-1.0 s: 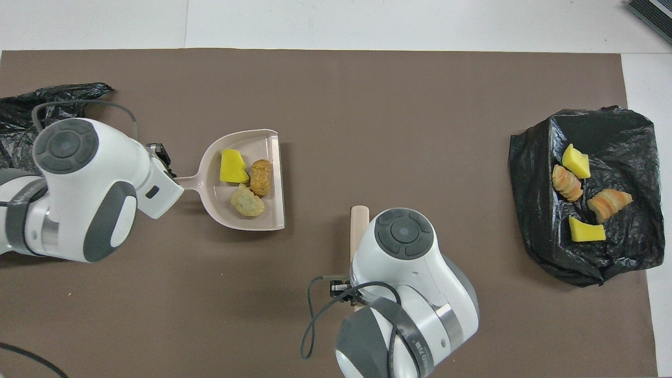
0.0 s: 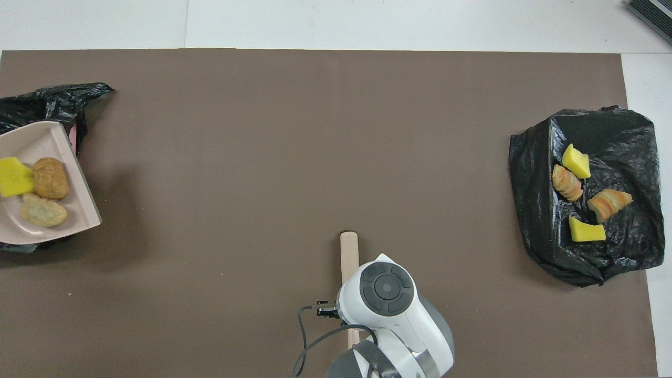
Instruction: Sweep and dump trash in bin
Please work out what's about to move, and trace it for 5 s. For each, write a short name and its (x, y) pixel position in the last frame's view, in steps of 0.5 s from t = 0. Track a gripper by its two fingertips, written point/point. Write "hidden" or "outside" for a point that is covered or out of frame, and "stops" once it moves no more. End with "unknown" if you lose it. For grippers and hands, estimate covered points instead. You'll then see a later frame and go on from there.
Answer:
pale pink dustpan: (38, 185) hidden hidden hidden hidden hidden (71, 143) (177, 115) (263, 110) (310, 108) (329, 107)
brown toy nugget: (49, 177) hidden hidden (35, 174) (35, 174) (35, 174) hidden hidden (35, 174) stops
pale toy pastry: (43, 210) hidden hidden (23, 204) stops
robot's left gripper: outside outside outside outside outside outside outside (114, 161)/(102, 149) (245, 162)/(231, 156) (305, 159)/(291, 158) (334, 151)/(321, 151)
robot's right gripper: (359, 311)/(333, 312) (401, 236)/(360, 232) (467, 182)/(423, 176) (569, 164)/(517, 161) (647, 172)/(590, 169) (661, 176)/(603, 171) (667, 178)/(607, 174) stops

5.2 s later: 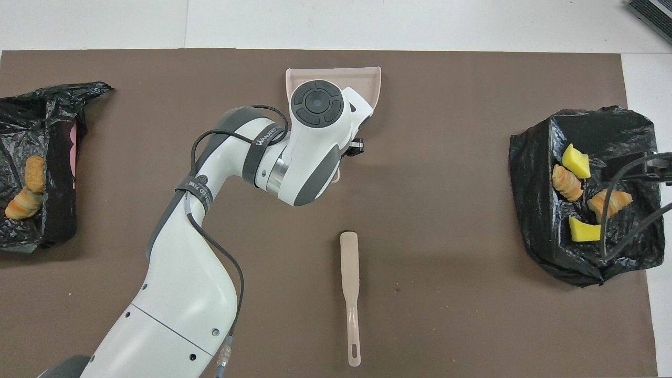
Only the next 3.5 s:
robot's left gripper: (338, 152)/(325, 152) (345, 157)/(332, 157) (347, 153)/(325, 153) (304, 145)/(261, 147) (185, 163)/(132, 161) (88, 174)/(27, 167) (57, 177)/outside (57, 182)/outside

